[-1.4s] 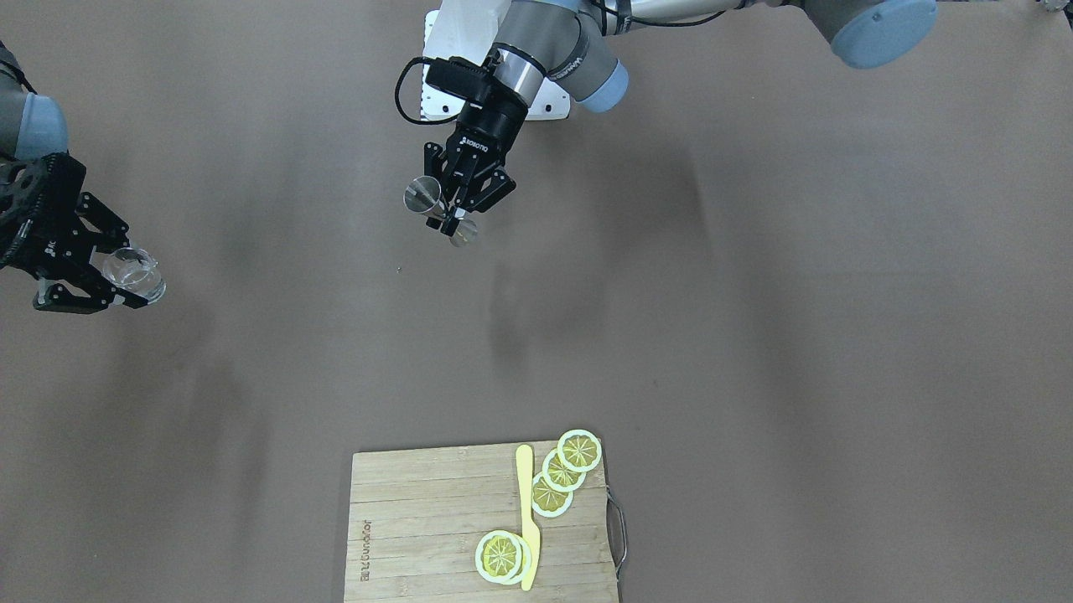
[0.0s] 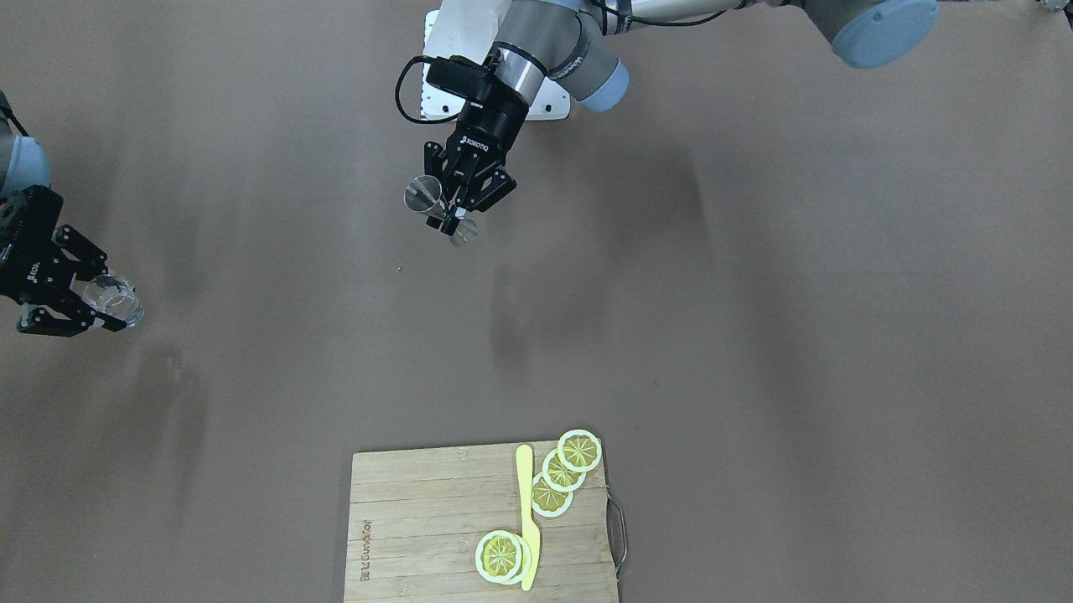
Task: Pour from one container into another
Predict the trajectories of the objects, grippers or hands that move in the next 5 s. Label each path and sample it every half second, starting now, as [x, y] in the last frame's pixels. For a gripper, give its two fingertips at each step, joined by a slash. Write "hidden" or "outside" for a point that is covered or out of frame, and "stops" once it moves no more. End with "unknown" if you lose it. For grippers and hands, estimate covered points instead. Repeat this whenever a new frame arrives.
small clear glass: [112, 300] [109, 303] [106, 306] [102, 310] [127, 308] [152, 306] [189, 296] [227, 286] [241, 282] [250, 280] [260, 277]
steel jigger: [443, 211] [472, 217] [502, 222] [532, 228] [604, 243] [678, 259] [735, 275] [793, 292] [809, 290] [816, 285] [823, 279]
robot's left gripper: [445, 237]/[433, 231] [444, 236]/[433, 230] [486, 245]/[473, 239] [536, 257]/[523, 252] [614, 275]/[600, 270] [706, 298]/[692, 294] [755, 314]/[740, 310] [792, 319]/[777, 316] [834, 307]/[820, 305] [847, 303]/[834, 301] [831, 300]/[818, 298]
robot's right gripper: [132, 294]/[125, 324] [126, 297]/[119, 326] [120, 303]/[113, 331] [120, 305]/[113, 333] [146, 305]/[139, 334] [188, 294]/[182, 322] [215, 285]/[209, 313] [241, 280]/[237, 307] [256, 273]/[251, 301] [267, 270]/[263, 297] [273, 270]/[269, 297]

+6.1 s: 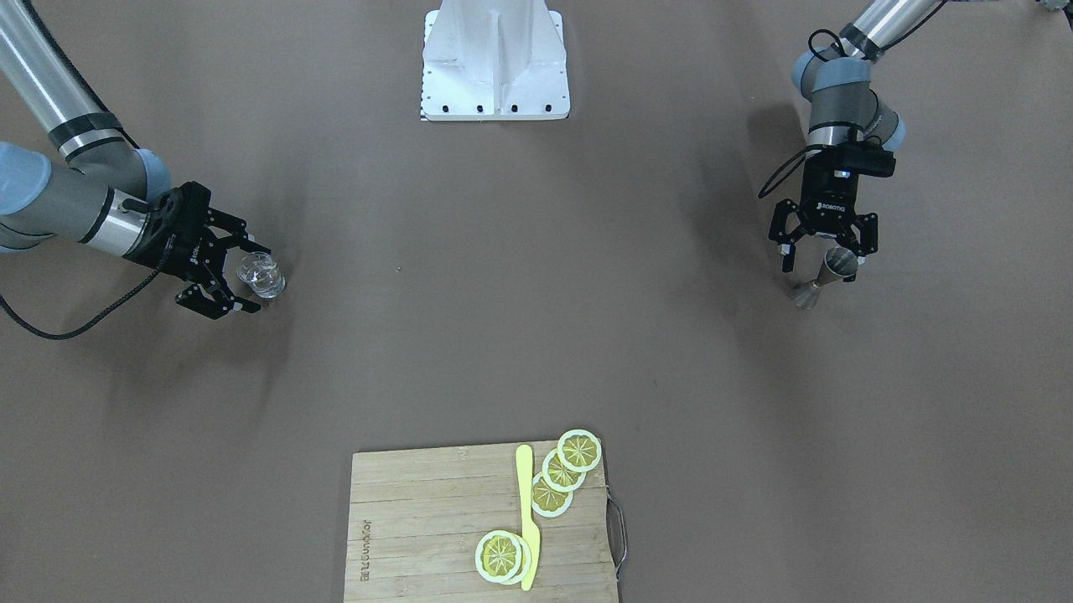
robot's left gripper: [845, 282]/[789, 273] [846, 233]/[790, 219] [863, 199]/[806, 182] [911, 208]/[853, 190] [1017, 221]/[958, 221] outside/[1038, 206] outside outside outside stops
robot's right gripper: [268, 257]/[259, 307] [253, 251]/[241, 302] [227, 223]/[211, 275] [147, 216]/[106, 269] [40, 242]/outside outside outside outside outside outside outside

